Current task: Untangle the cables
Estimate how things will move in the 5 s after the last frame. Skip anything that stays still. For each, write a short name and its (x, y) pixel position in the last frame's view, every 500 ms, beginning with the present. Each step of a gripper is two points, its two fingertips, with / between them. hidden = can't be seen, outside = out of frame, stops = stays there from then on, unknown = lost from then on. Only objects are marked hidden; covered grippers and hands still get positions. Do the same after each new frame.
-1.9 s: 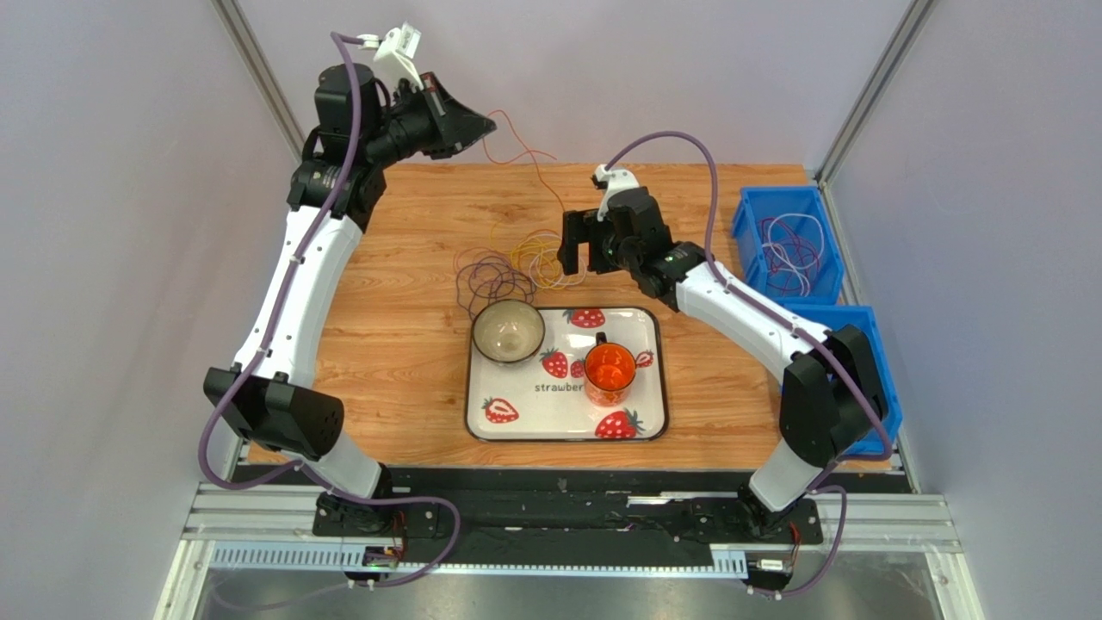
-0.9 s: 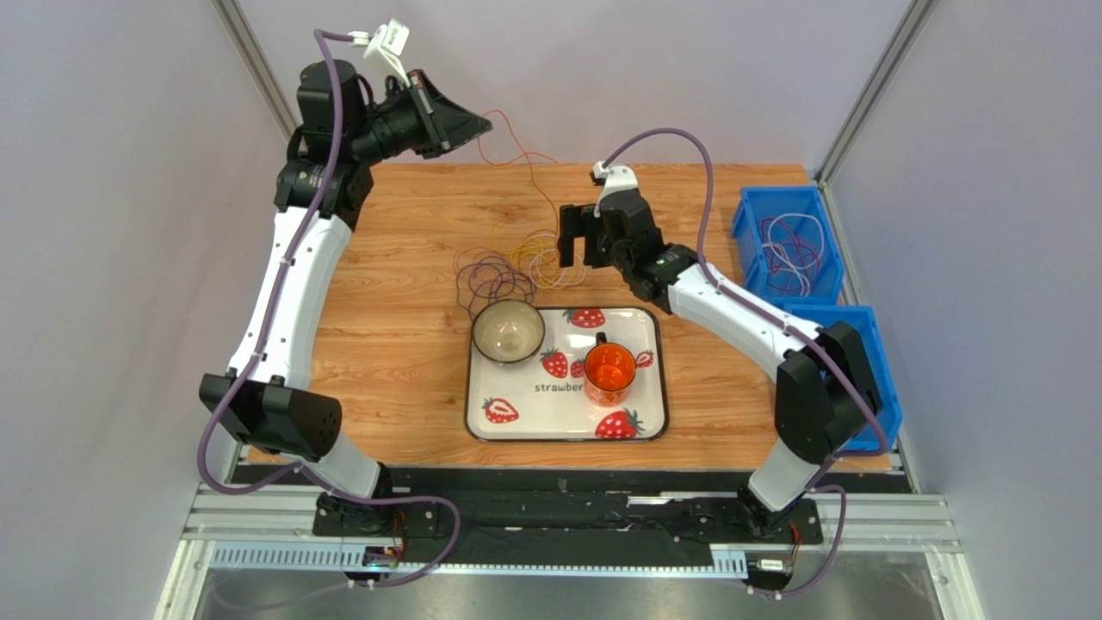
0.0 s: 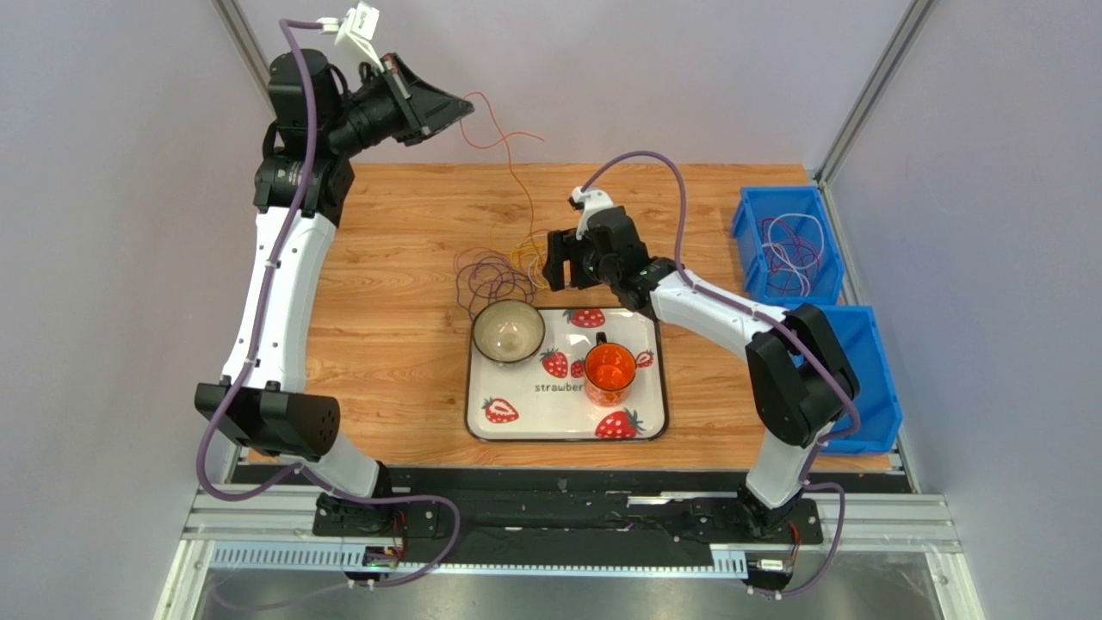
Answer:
red-orange cable: (511, 162) (510, 159) (505, 148) (517, 134) (536, 115) (559, 126) (677, 113) (685, 137) (750, 135) (775, 161) (794, 190)
robot's left gripper: (469, 104)/(469, 104) (467, 99)/(467, 99) (455, 91)/(455, 91) (444, 104)/(444, 104) (464, 159)/(472, 151) (455, 230)/(481, 209) (437, 277)/(463, 256) (412, 291)/(443, 276) (394, 336)/(431, 326) stops
robot's right gripper: (544, 273)/(577, 265) (521, 260)/(546, 253) (536, 251)/(536, 251) (546, 153)/(546, 153) (568, 60)/(568, 60) (596, 69)/(596, 69) (689, 46)/(689, 46) (736, 51)/(736, 51) (773, 51)/(773, 51) (814, 64)/(814, 64) (849, 80)/(849, 80)

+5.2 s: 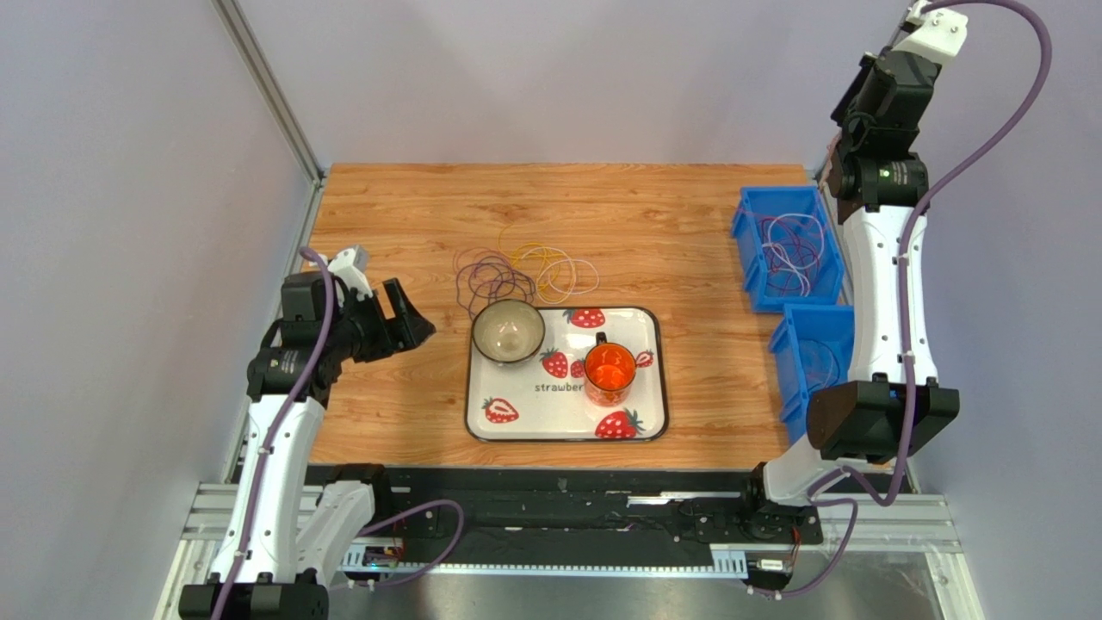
red-orange cable: (802, 200) (806, 212) (799, 220) (789, 216) (784, 208) (778, 197) (780, 201) (790, 219) (786, 227) (781, 233) (778, 238)
robot's right gripper: (870, 90)/(870, 90) (880, 106)/(880, 106) (865, 118)/(865, 118) (830, 136)/(830, 136) (816, 125)/(816, 125) (844, 92)/(844, 92) (841, 105)/(841, 105) (860, 137)/(860, 137) (831, 162)/(831, 162) (817, 186)/(817, 186) (793, 213)/(793, 213)

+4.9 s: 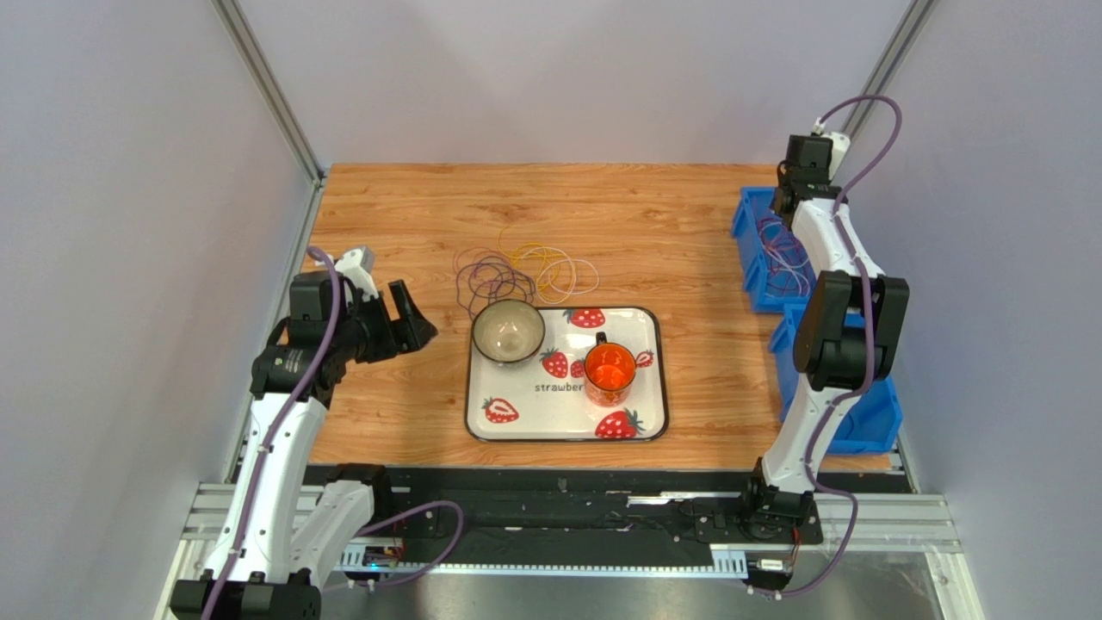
robot's left gripper: (398, 340)/(435, 330) (398, 340)/(435, 330) (398, 340)/(435, 330) (398, 339)/(435, 330) (399, 339)/(435, 330) (399, 340)/(436, 331) (418, 335)/(448, 318) (424, 319)/(449, 297) (438, 322)/(457, 301) (454, 302)/(468, 286) (465, 300)/(465, 300)
robot's right gripper: (796, 211)/(796, 211) (785, 225)/(785, 225) (784, 240)/(784, 240) (787, 220)/(811, 229) (794, 188)/(820, 200) (695, 246)/(722, 254) (657, 293)/(683, 298) (670, 296)/(697, 300) (674, 299)/(703, 302) (678, 304)/(707, 307) (680, 307)/(709, 310)

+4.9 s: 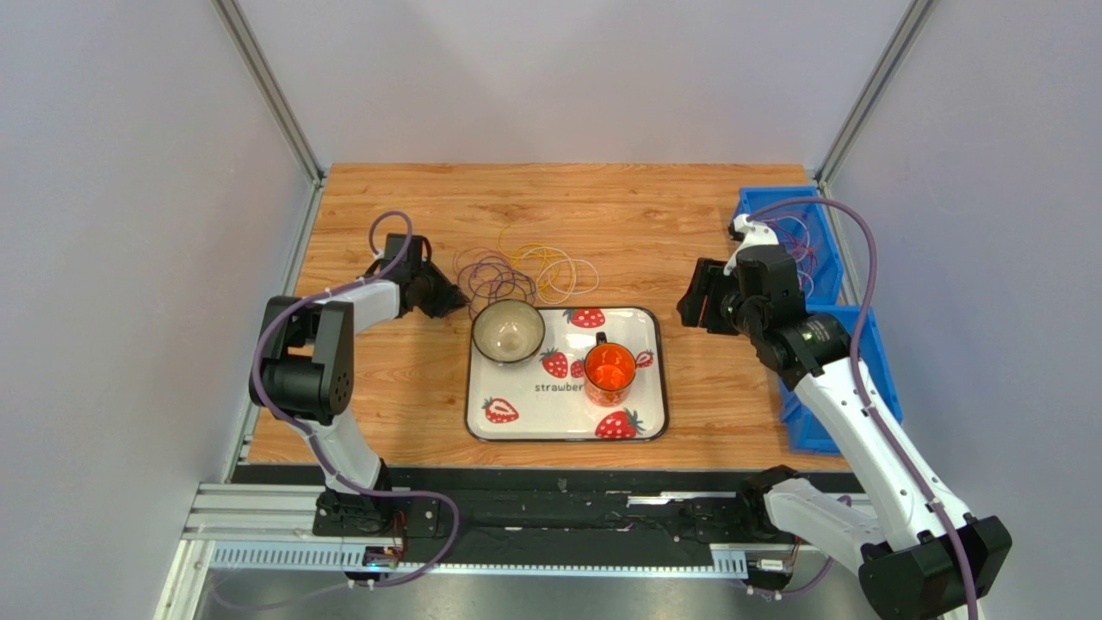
dark blue cable: (494, 281) (494, 277) (470, 236) (481, 180) (501, 180) (503, 170) (505, 165) (506, 165) (509, 166) (520, 176) (563, 217)
purple cable: (492, 284) (494, 282) (472, 281) (470, 290) stops
thin dark red cable: (486, 274) (491, 272) (483, 254) (486, 241) (487, 255) stops
robot's left gripper: (464, 302)/(466, 299) (459, 265)/(459, 265) (441, 181)/(441, 181) (447, 140)/(447, 140) (475, 140)/(475, 140) (476, 127)/(476, 127) (477, 122)/(477, 122) (477, 124)/(477, 124) (478, 124)/(478, 124) (476, 130)/(476, 130) (553, 174)/(553, 174)
robot's right gripper: (680, 307)/(709, 310) (679, 307)/(709, 310) (677, 309)/(706, 311) (655, 311)/(681, 311) (614, 292)/(638, 285) (562, 293)/(586, 273) (519, 280)/(538, 261) (513, 264)/(527, 253) (515, 259)/(515, 259) (546, 209)/(546, 209) (599, 177)/(599, 177)

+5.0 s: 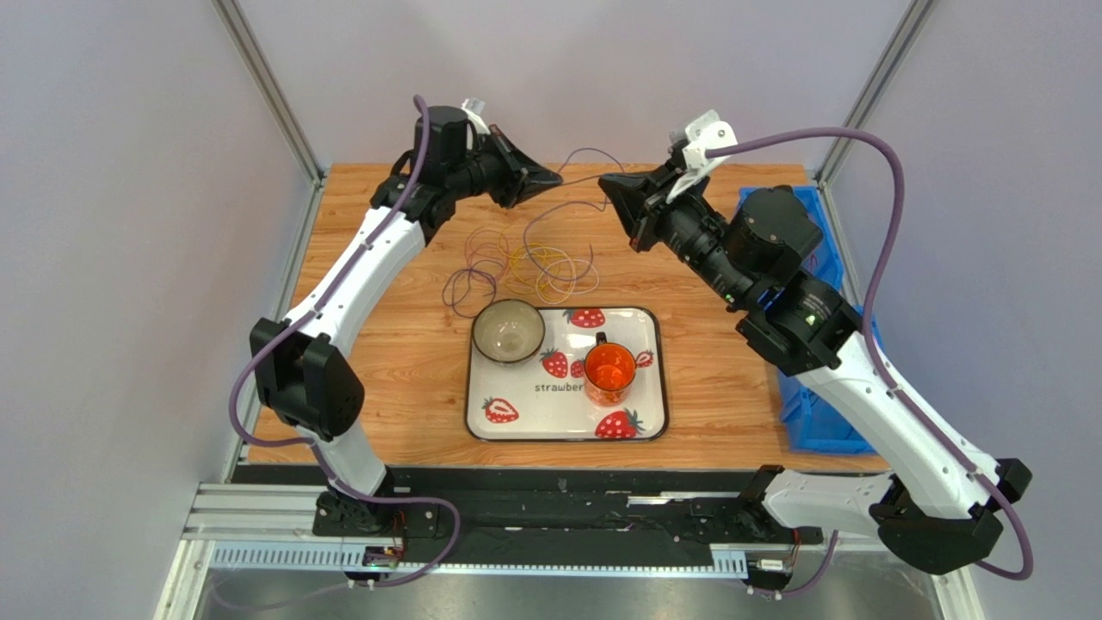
dark blue cable: (567, 220) (631, 238) (711, 214) (770, 227) hidden (837, 239) (835, 287) (840, 298) (842, 303) (827, 335) (826, 363)
robot's left gripper: (557, 177)/(557, 177) (553, 194)/(572, 173) (495, 234)/(518, 221) (424, 313)/(455, 310) (405, 341)/(438, 340) (399, 339)/(432, 339) (397, 340)/(430, 339) stops
robot's right gripper: (601, 179)/(601, 179) (666, 164)/(666, 164) (762, 162)/(762, 162) (828, 171)/(828, 171) (868, 130)/(868, 130) (881, 171)/(881, 171) (905, 208)/(905, 208) (910, 231)/(910, 231) (950, 201)/(950, 201) (899, 251)/(899, 251) (892, 287)/(892, 287)

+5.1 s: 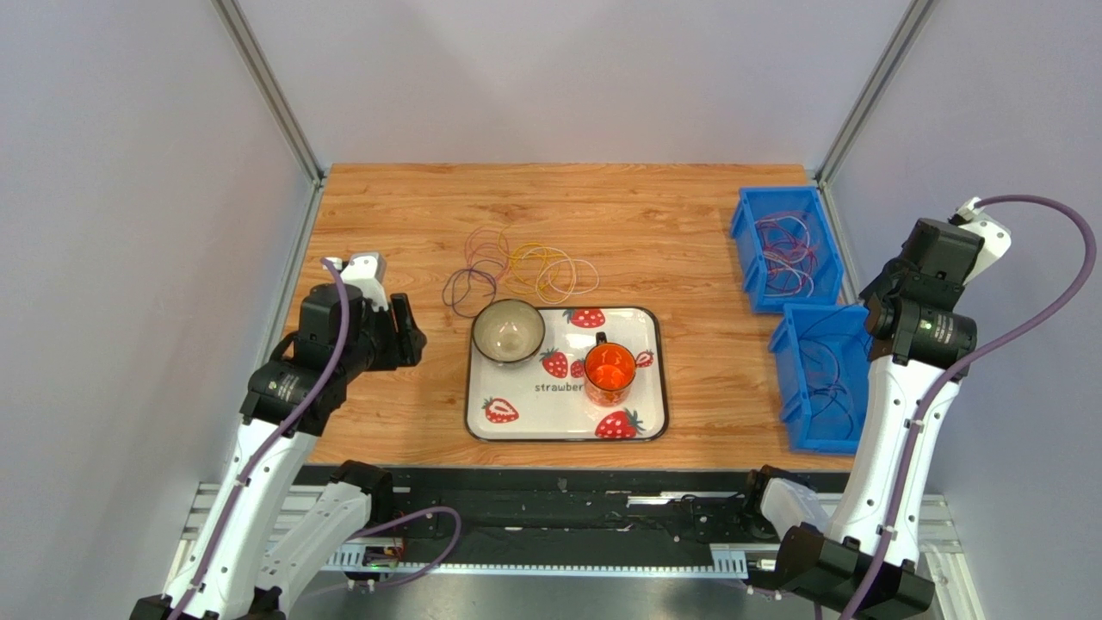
robot's left gripper: (394, 339)/(423, 337) (395, 340)/(424, 338) (395, 340)/(424, 338) (395, 340)/(424, 338) (395, 340)/(424, 338) (395, 340)/(424, 339) (397, 341)/(430, 338) (409, 319)/(436, 310) (429, 295)/(454, 286) (438, 285)/(458, 278) (447, 285)/(465, 279)
robot's right gripper: (892, 296)/(892, 296) (864, 304)/(864, 304) (834, 340)/(834, 340) (816, 362)/(816, 362) (818, 337)/(830, 349) (820, 294)/(847, 320) (737, 262)/(771, 279) (649, 297)/(685, 300) (634, 312)/(670, 312) stops

